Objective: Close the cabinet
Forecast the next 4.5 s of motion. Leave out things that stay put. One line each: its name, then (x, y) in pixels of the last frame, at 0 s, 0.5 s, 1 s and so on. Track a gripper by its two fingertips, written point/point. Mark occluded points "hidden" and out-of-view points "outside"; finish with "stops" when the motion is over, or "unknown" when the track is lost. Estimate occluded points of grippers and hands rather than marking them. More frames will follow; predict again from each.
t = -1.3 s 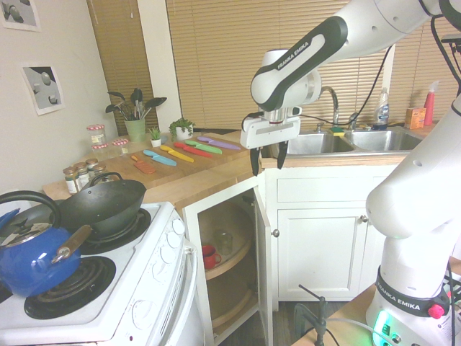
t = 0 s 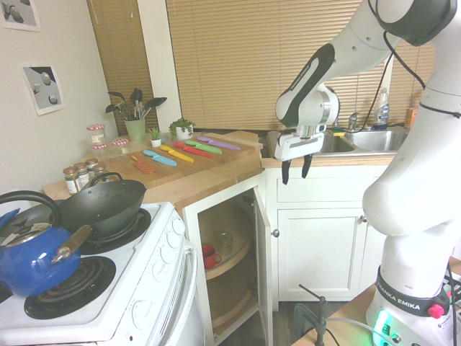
white cabinet door: (264, 266) (264, 266) (264, 266) (264, 266) (264, 266) (264, 266) (263, 267) (260, 267) (249, 265) (238, 262)
robot gripper: (285, 184)/(304, 178) (280, 198)/(297, 192) (275, 213)/(291, 206) (274, 216)/(287, 210) (276, 216)/(284, 212) (277, 215)/(281, 213) (273, 216)/(276, 215) (263, 219)/(266, 217) (242, 220)/(245, 218) (220, 221)/(224, 220)

